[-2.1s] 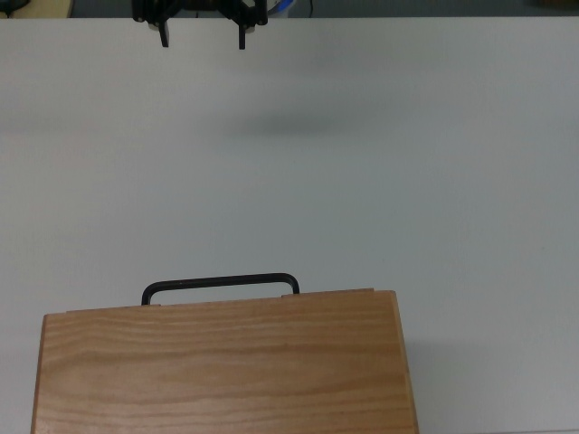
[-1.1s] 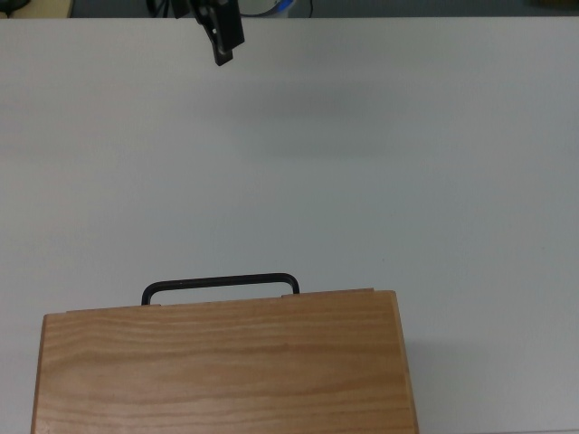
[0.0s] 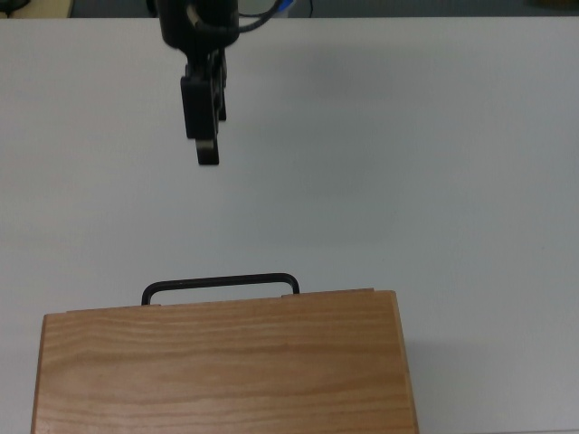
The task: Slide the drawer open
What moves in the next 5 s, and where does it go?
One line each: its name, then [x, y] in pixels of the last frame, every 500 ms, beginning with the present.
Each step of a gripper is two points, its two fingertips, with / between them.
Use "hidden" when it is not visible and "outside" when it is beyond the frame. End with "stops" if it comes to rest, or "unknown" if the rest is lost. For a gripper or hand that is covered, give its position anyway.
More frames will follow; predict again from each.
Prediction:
wooden drawer with black handle: [228, 407] [228, 407] [228, 407] [228, 407] [228, 395] [228, 373] [227, 365] [227, 368] [227, 380] stops
gripper: [217, 122]/[209, 162] [211, 223]/[198, 253] [213, 276]/[200, 300] [221, 295]/[216, 306] [222, 300]/[220, 304] [225, 262]/[223, 268] [233, 213]/[232, 220] [231, 212]/[230, 219] [227, 240]/[225, 256] [226, 235]/[224, 262] [227, 259]/[226, 268]

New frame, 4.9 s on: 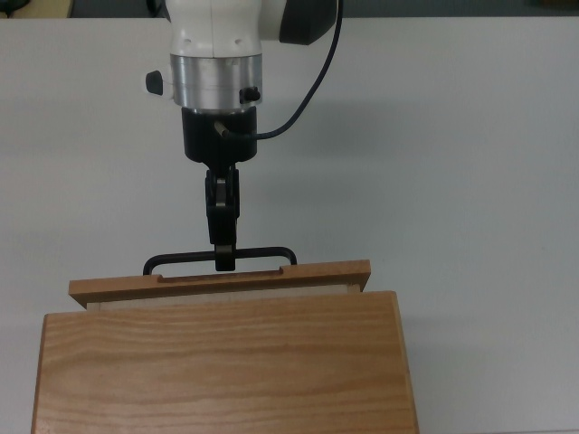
wooden drawer with black handle: [227, 378] [227, 370] [225, 326] [223, 270] [222, 237] [222, 219] stops
gripper: [227, 256]/[226, 270] [226, 257]/[226, 263] [225, 216]/[225, 222] [223, 174]/[223, 181] [219, 139]/[220, 147] [214, 107]/[214, 112] [211, 79]/[212, 106] [192, 18]/[223, 65] [179, 18]/[236, 51] [173, 24]/[240, 44] [194, 28]/[262, 35]

